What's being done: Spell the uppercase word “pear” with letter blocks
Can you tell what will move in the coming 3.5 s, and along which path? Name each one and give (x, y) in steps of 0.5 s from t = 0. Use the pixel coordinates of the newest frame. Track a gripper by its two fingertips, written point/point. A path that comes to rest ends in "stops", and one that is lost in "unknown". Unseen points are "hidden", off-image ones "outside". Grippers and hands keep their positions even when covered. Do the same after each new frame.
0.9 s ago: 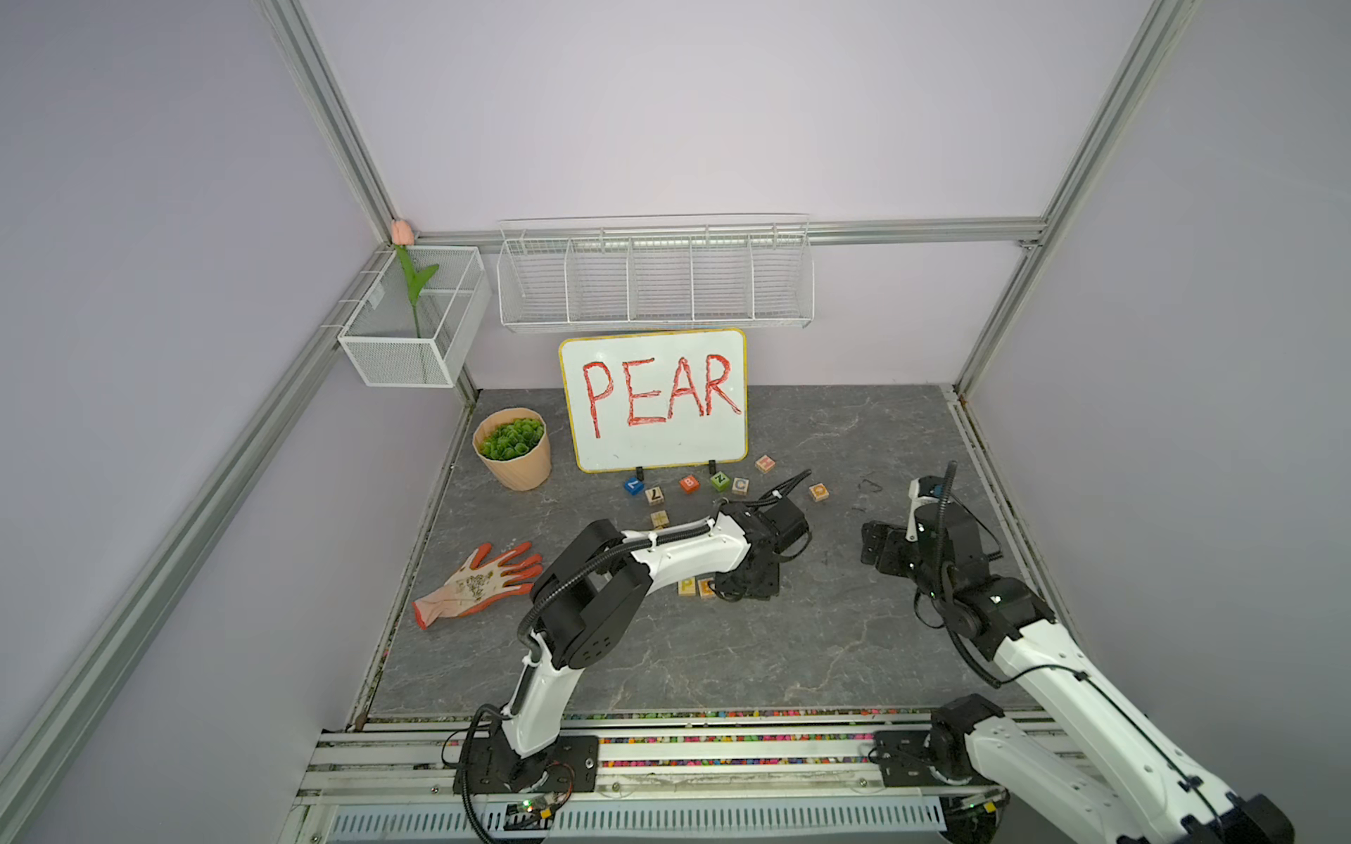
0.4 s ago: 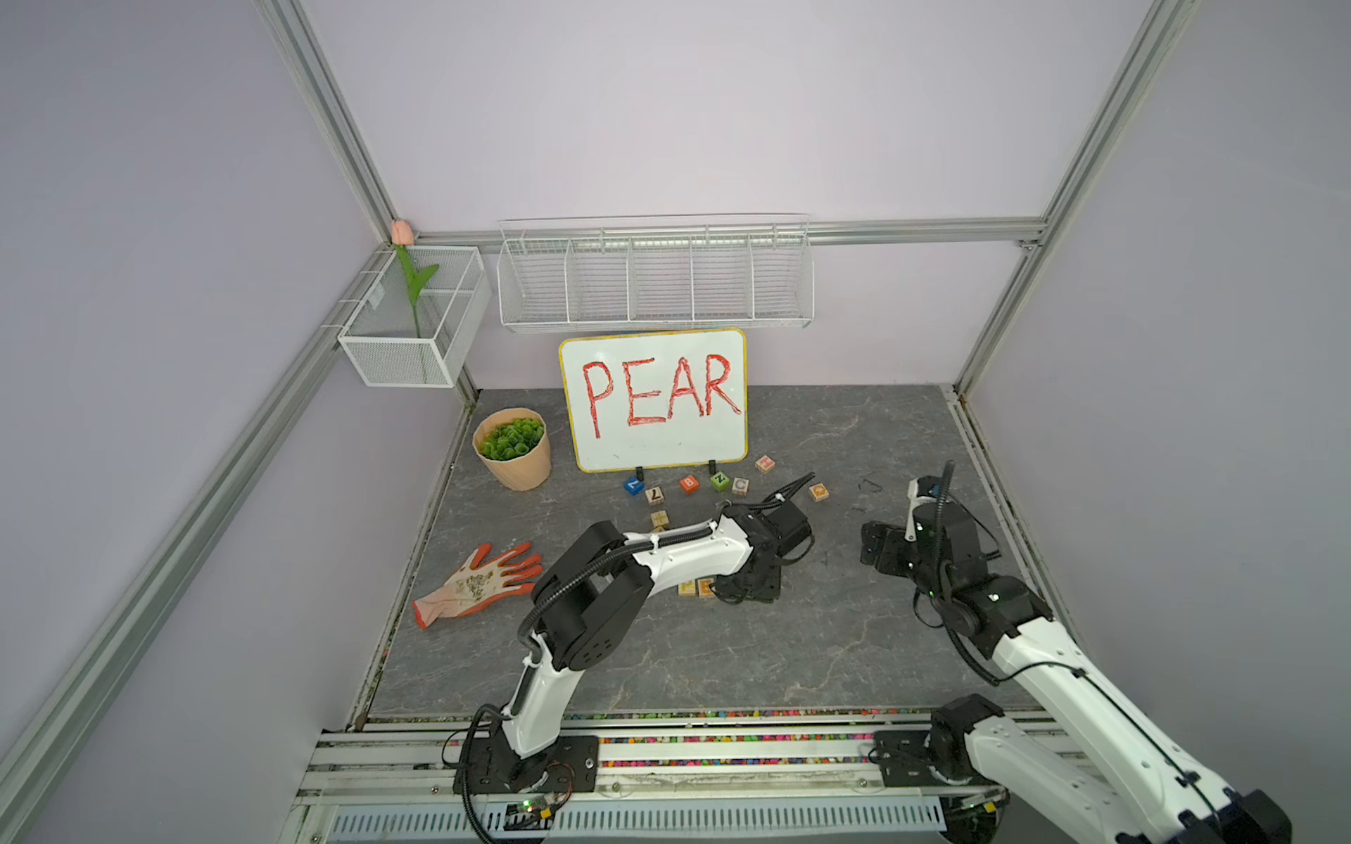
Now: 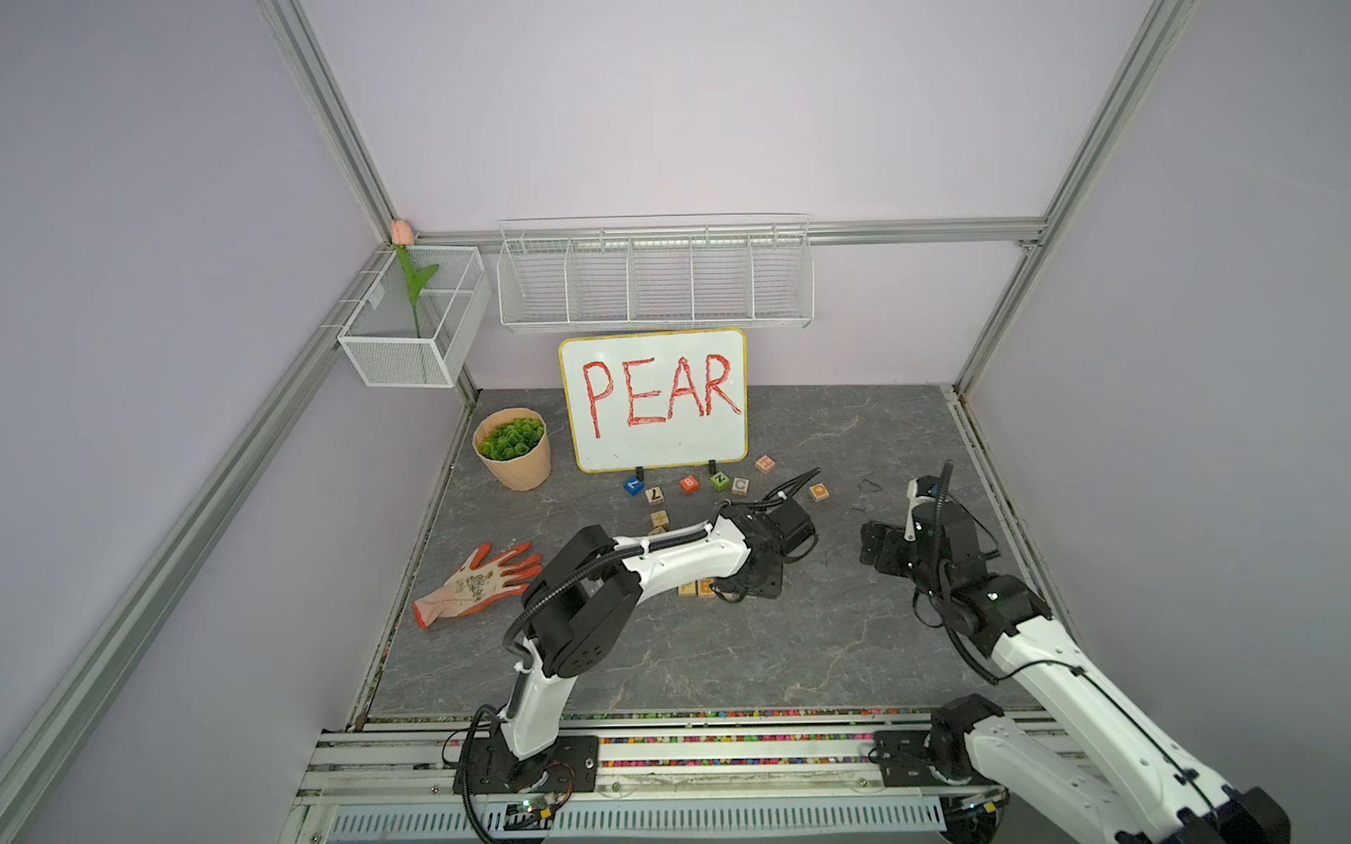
robot's left gripper: (738, 583)/(764, 586) (717, 549)/(759, 555) (588, 472)/(644, 465) (497, 515)/(552, 498) (499, 523)/(550, 508) (498, 507)/(548, 491) stops
robot's right gripper: (863, 525)/(910, 532) (867, 517)/(915, 526) (899, 496)/(953, 509) (907, 515)/(959, 527) (903, 502)/(953, 511) (893, 497)/(940, 502) stops

